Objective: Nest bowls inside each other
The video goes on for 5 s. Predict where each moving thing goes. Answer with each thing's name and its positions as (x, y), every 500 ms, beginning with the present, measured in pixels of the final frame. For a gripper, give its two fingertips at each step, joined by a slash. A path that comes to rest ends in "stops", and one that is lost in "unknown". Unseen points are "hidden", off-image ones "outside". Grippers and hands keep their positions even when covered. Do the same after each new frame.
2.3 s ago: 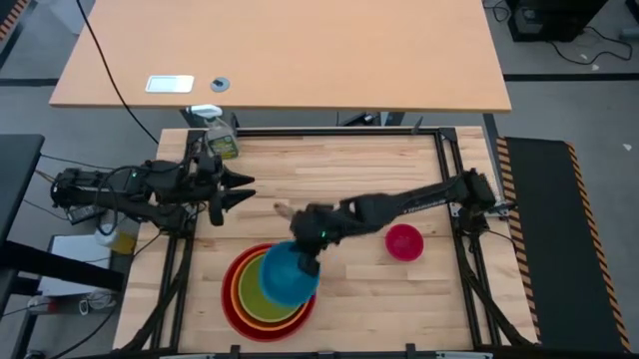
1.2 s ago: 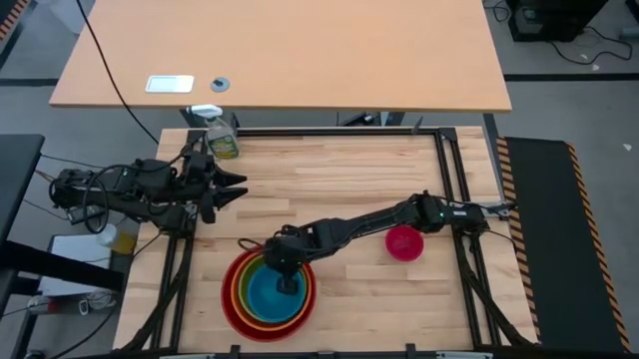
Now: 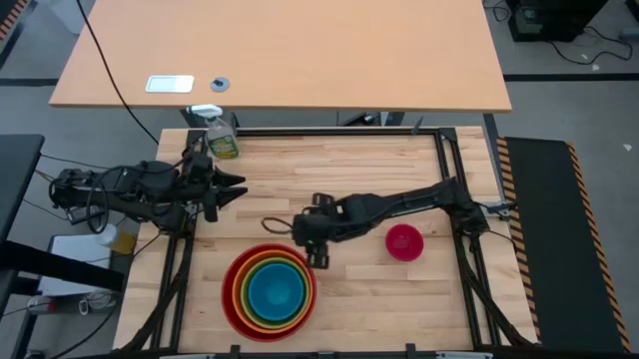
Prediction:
small pink bowl: (404, 242) (404, 242) (404, 242) (404, 242) (404, 242) (397, 243) (362, 244) (326, 245) (298, 252) (280, 270) (268, 285)
robot's left gripper: (245, 179)/(247, 189) (256, 186)/(260, 195) (271, 175)/(276, 184) (269, 168)/(276, 176) (269, 168)/(275, 177) (269, 168)/(275, 177) (270, 166)/(276, 175) (272, 161)/(277, 174) (247, 177)/(250, 189) (234, 171)/(237, 180) (234, 176)/(237, 184)
robot's right gripper: (304, 243)/(306, 227) (345, 226)/(350, 213) (374, 218)/(377, 205) (389, 223)/(387, 210) (402, 236)/(398, 224) (395, 235)/(393, 227) (380, 231)/(380, 230) (343, 220)/(343, 220) (287, 236)/(286, 236) (265, 256)/(264, 256) (263, 269)/(262, 268)

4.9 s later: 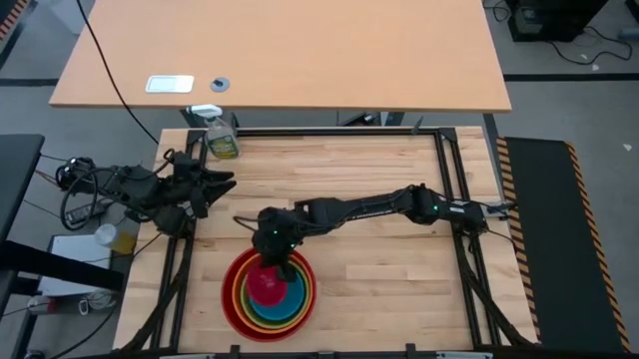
robot's left gripper: (234, 174)/(237, 182) (235, 177)/(238, 185) (238, 184)/(241, 191) (239, 185)/(241, 194) (232, 187)/(230, 200) (223, 183)/(218, 192) (224, 188)/(217, 195) (225, 190)/(221, 194) (230, 191)/(228, 195) (234, 194)/(232, 198) (240, 201)/(238, 205)
robot's right gripper: (260, 269)/(260, 268) (269, 275)/(269, 274) (274, 276)/(273, 268) (270, 252)/(271, 239) (297, 208)/(300, 195) (333, 179)/(333, 170) (368, 168)/(367, 163) (394, 166)/(392, 163) (415, 160)/(414, 156) (429, 160)/(427, 157) (413, 169)/(412, 167)

